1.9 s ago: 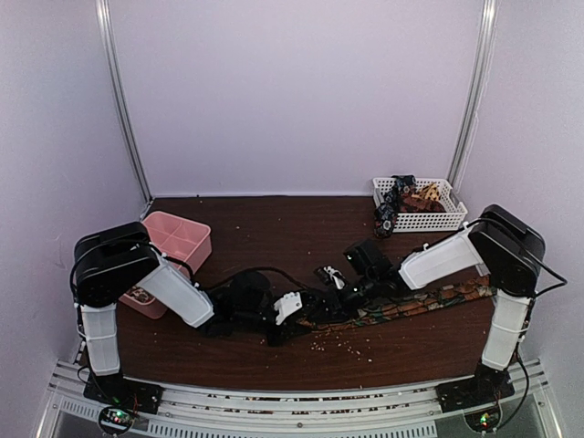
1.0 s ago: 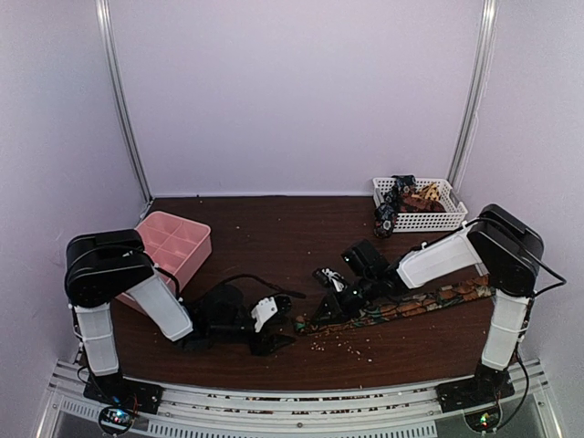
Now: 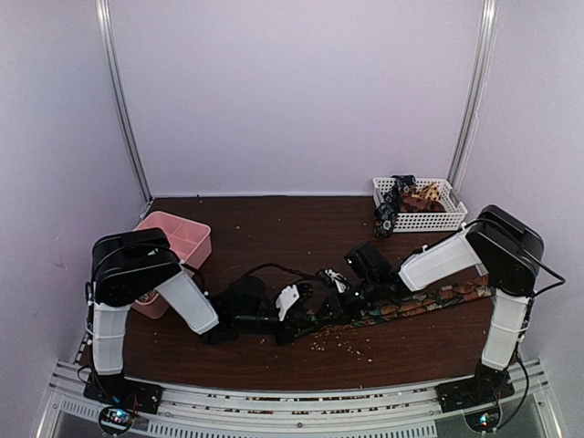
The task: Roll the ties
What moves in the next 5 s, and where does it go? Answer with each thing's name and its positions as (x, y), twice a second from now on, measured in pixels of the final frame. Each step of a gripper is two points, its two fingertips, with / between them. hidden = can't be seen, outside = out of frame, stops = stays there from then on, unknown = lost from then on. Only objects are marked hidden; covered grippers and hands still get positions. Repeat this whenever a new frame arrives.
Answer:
robot's left gripper: (315, 317)/(319, 328) (317, 320)/(319, 328) (319, 319)/(321, 328) (304, 317)/(312, 342) (321, 312)/(329, 335) (309, 323)/(311, 331) (292, 317)/(299, 339) (301, 314)/(309, 333) (308, 320)/(311, 329) stops
robot's right gripper: (314, 323)/(314, 323) (320, 313)/(327, 315) (317, 317)/(321, 318) (321, 318)/(321, 318) (326, 318)/(326, 318) (313, 320)/(313, 320) (313, 323)/(313, 323) (313, 323)/(313, 323) (320, 319)/(324, 320) (312, 312)/(321, 315) (310, 318)/(310, 318)

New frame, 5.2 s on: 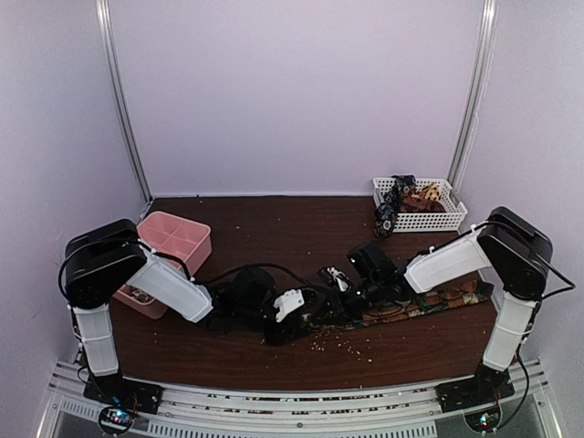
robot's left gripper: (302, 318)/(307, 336) (302, 313)/(311, 337) (314, 320)/(318, 331) (310, 323)/(314, 334) (311, 322)/(314, 333) (307, 318)/(314, 340) (312, 314)/(321, 337) (320, 320)/(325, 330) (309, 325)/(312, 335) (309, 326)/(312, 335) (303, 320)/(310, 342)
robot's right gripper: (314, 320)/(314, 320) (323, 320)/(323, 320) (324, 319)/(325, 320) (308, 311)/(315, 313) (313, 321)/(321, 323) (321, 322)/(321, 322) (332, 323)/(332, 323) (326, 322)/(327, 322) (318, 312)/(327, 316) (309, 320)/(315, 322) (320, 320)/(320, 321)

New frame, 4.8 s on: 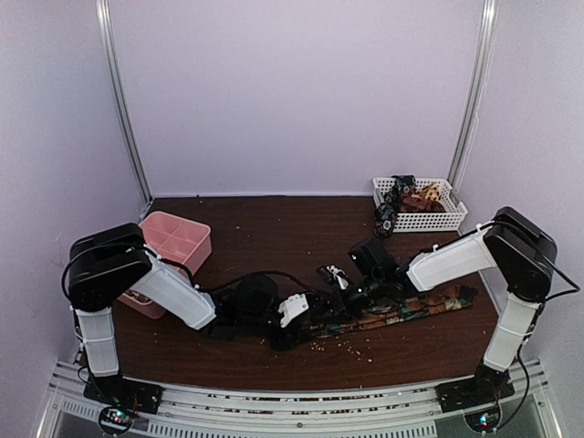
robot's left gripper: (307, 320)/(312, 339) (306, 314)/(316, 338) (317, 318)/(324, 331) (312, 324)/(316, 334) (314, 324)/(317, 334) (308, 318)/(316, 342) (327, 310)/(337, 335) (326, 321)/(331, 333) (320, 324)/(324, 336) (318, 322)/(324, 337) (314, 316)/(325, 340)
robot's right gripper: (313, 320)/(313, 320) (331, 323)/(331, 323) (327, 322)/(327, 322) (322, 315)/(331, 318) (320, 323)/(320, 323) (330, 323)/(330, 323) (337, 326)/(337, 326) (332, 326)/(335, 327) (316, 318)/(326, 321) (317, 322)/(317, 322) (329, 320)/(330, 320)

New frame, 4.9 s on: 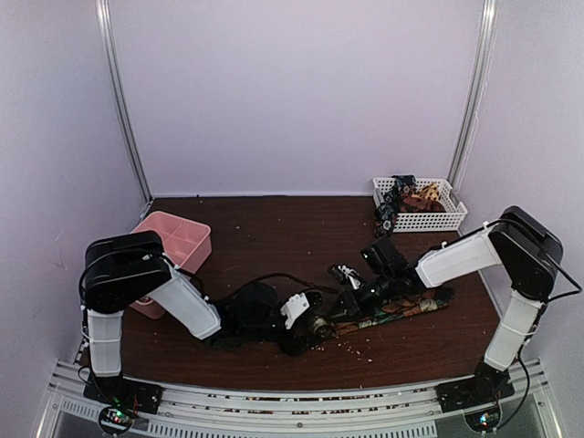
orange and green patterned tie: (381, 313) (382, 313) (368, 322) (368, 322) (368, 322) (366, 322) (367, 322) (366, 321) stops
robot's left gripper: (313, 316)/(324, 340) (329, 317)/(338, 332) (309, 325)/(312, 336) (307, 323)/(309, 335) (307, 323)/(309, 335) (303, 318)/(308, 340) (296, 316)/(306, 342) (309, 314)/(319, 339) (320, 322)/(324, 334) stops
robot's right gripper: (328, 320)/(329, 320) (334, 321)/(334, 321) (333, 317)/(342, 319) (308, 320)/(319, 324) (301, 322)/(311, 326) (306, 324)/(306, 325) (321, 327)/(322, 327) (322, 328)/(322, 328) (322, 327)/(325, 328) (317, 323)/(327, 325) (317, 327)/(317, 327)

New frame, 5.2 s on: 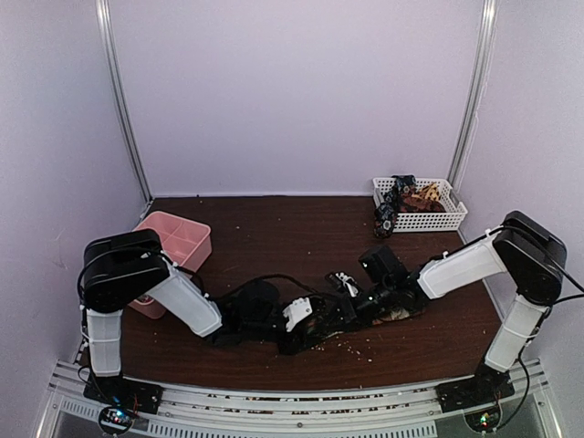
robot's left gripper: (316, 321)/(322, 342) (322, 314)/(330, 338) (327, 322)/(331, 333) (318, 323)/(322, 334) (312, 324)/(316, 334) (315, 323)/(319, 333) (315, 323)/(319, 333) (302, 319)/(311, 342) (311, 315)/(321, 342) (324, 319)/(331, 336) (320, 324)/(325, 335)
robot's right gripper: (323, 327)/(323, 327) (335, 328)/(335, 328) (337, 326)/(341, 327) (336, 317)/(341, 318) (337, 320)/(342, 322) (323, 315)/(333, 318) (318, 322)/(323, 323) (323, 322)/(323, 322) (332, 325)/(333, 325) (335, 325)/(336, 325) (333, 316)/(343, 318)

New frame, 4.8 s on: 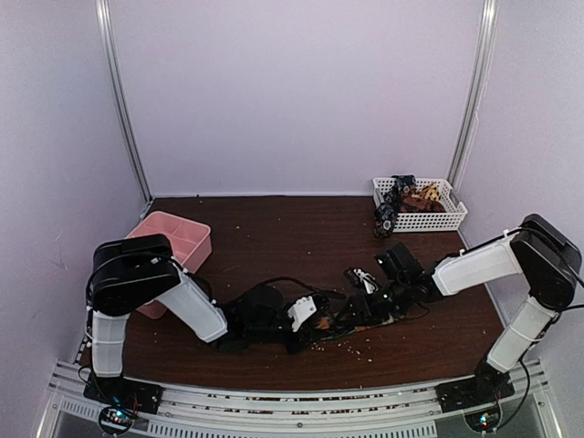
robot's left gripper: (323, 323)/(327, 334) (320, 324)/(324, 336) (315, 319)/(323, 343) (322, 313)/(332, 340) (332, 319)/(337, 333) (327, 329)/(330, 342) (323, 319)/(328, 331) (324, 327)/(328, 339) (325, 327)/(329, 339) (325, 327)/(329, 340) (321, 324)/(327, 347)
robot's right gripper: (336, 321)/(345, 322) (322, 321)/(330, 324) (331, 324)/(332, 324) (339, 325)/(339, 325) (339, 323)/(342, 324) (341, 321)/(344, 322) (338, 322)/(341, 323) (334, 312)/(345, 315) (326, 327)/(336, 329) (324, 324)/(332, 328) (327, 324)/(327, 324)

